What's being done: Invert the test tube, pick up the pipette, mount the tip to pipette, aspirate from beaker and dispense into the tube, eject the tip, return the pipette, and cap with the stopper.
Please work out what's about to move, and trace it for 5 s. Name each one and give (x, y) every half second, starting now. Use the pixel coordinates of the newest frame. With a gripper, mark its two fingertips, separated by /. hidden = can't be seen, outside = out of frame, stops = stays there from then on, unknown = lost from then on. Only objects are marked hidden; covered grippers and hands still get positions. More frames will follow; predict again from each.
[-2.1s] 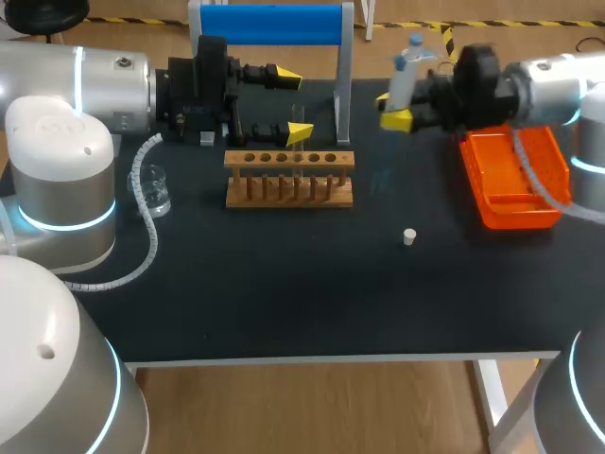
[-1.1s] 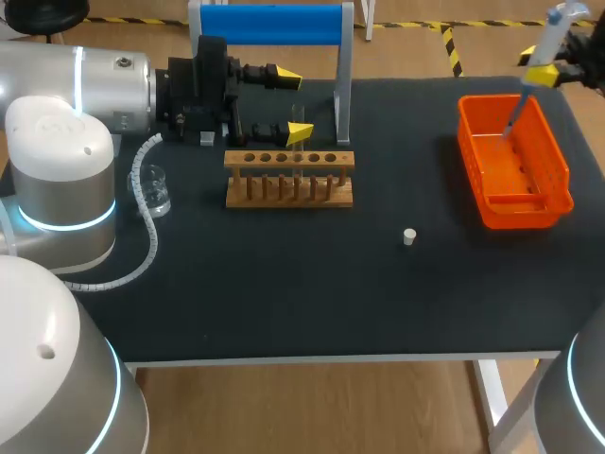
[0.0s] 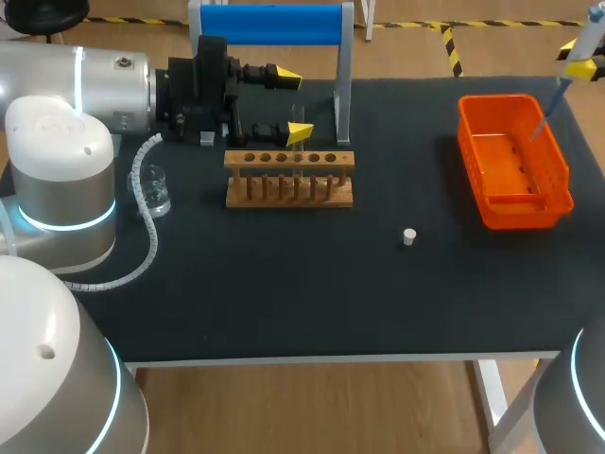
robot's left gripper: (302, 83)/(312, 125) (302, 83)/(312, 125) (302, 83)/(312, 125) (302, 83)/(312, 125) (318, 73)/(330, 114) (375, 34)/(396, 70) (441, 2)/(463, 35) (466, 10)/(476, 25) (471, 17)/(471, 17) (501, 2)/(501, 2) outside

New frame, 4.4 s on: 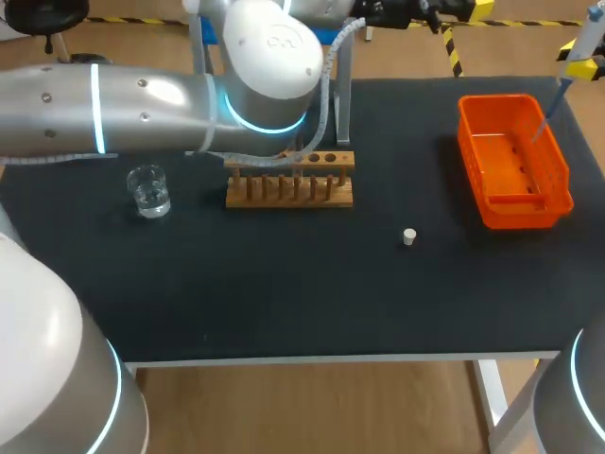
robot's left gripper: (494, 4)/(494, 4) outside outside outside outside outside outside outside (600, 1)/(600, 1) (600, 7)/(600, 7) (597, 12)/(597, 12)

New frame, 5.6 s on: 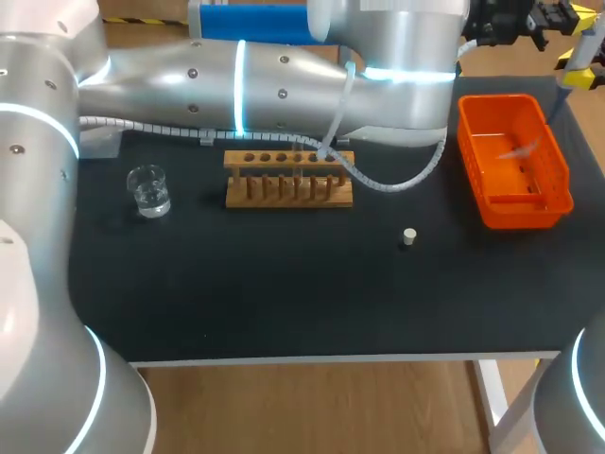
clear pipette tip: (518, 152) (515, 168) stops
robot's left gripper: (596, 18)/(596, 18) (595, 13)/(595, 13) outside/(594, 6) outside/(559, 21) (486, 11)/(499, 47) (429, 49)/(445, 86) (377, 74)/(396, 112) (340, 83)/(355, 121) (329, 90)/(345, 127) stops

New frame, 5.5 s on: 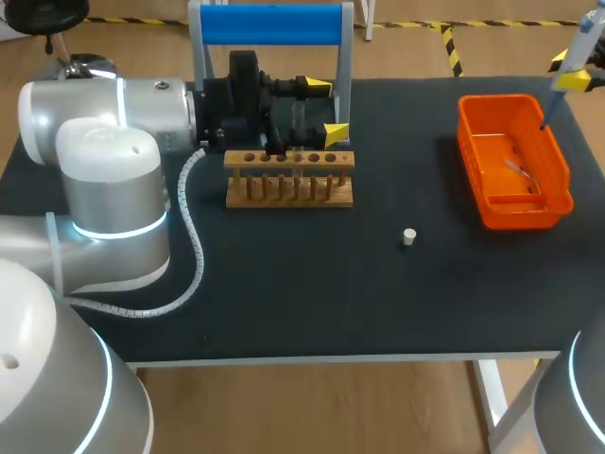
white and blue pipette: (576, 59) (517, 86) (440, 112) (384, 126) (357, 127) (342, 121) (337, 119) stops
robot's left gripper: (333, 89)/(348, 125) (333, 89)/(348, 125) (333, 89)/(348, 125) (332, 89)/(348, 125) (332, 89)/(348, 125) (332, 89)/(348, 125) (336, 98)/(343, 115) stops
robot's right gripper: (555, 79)/(548, 68) (492, 110)/(485, 100) (418, 141)/(412, 130) (358, 149)/(353, 138) (334, 150)/(329, 139) (319, 144)/(315, 132) (315, 143)/(311, 132) (314, 147)/(309, 131) (334, 162)/(317, 122) (402, 145)/(387, 109) (412, 99)/(408, 65)

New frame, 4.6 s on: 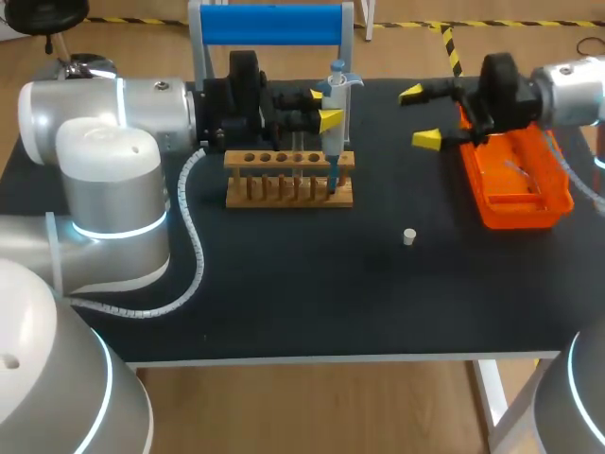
white and blue pipette: (335, 121) (335, 121) (335, 121) (335, 121) (335, 121) (334, 121) (330, 120) (326, 120) (312, 117) (258, 104) (204, 91)
robot's left gripper: (338, 102)/(342, 111) (338, 102)/(342, 111) (338, 102)/(342, 111) (338, 102)/(342, 111) (338, 102)/(342, 111) (338, 102)/(342, 111) (338, 102)/(342, 111) (338, 102)/(342, 111) (316, 98)/(321, 107) (250, 90)/(258, 97) (199, 71)/(208, 77)
robot's right gripper: (410, 137)/(397, 102) (406, 89)/(404, 56) (368, 67)/(375, 36) (340, 50)/(350, 19) (320, 44)/(332, 16) (307, 46)/(320, 18) stops

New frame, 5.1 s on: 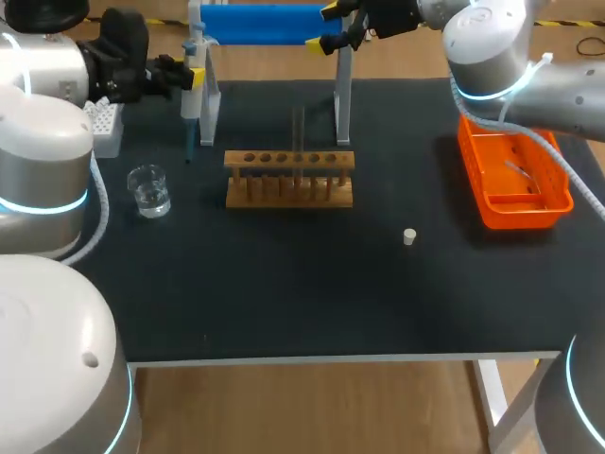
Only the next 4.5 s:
white and blue pipette: (194, 88) (189, 82) (187, 81) (182, 58) (191, 50) (201, 45) hidden hidden hidden hidden
robot's left gripper: (193, 66)/(202, 72) (188, 60)/(197, 65) (188, 59)/(198, 65) (179, 37)/(189, 42) (193, 24)/(204, 27) (202, 19)/(214, 22) (205, 16)/(217, 18) (211, 17)/(223, 18) (213, 17)/(226, 18) (216, 17)/(228, 18)

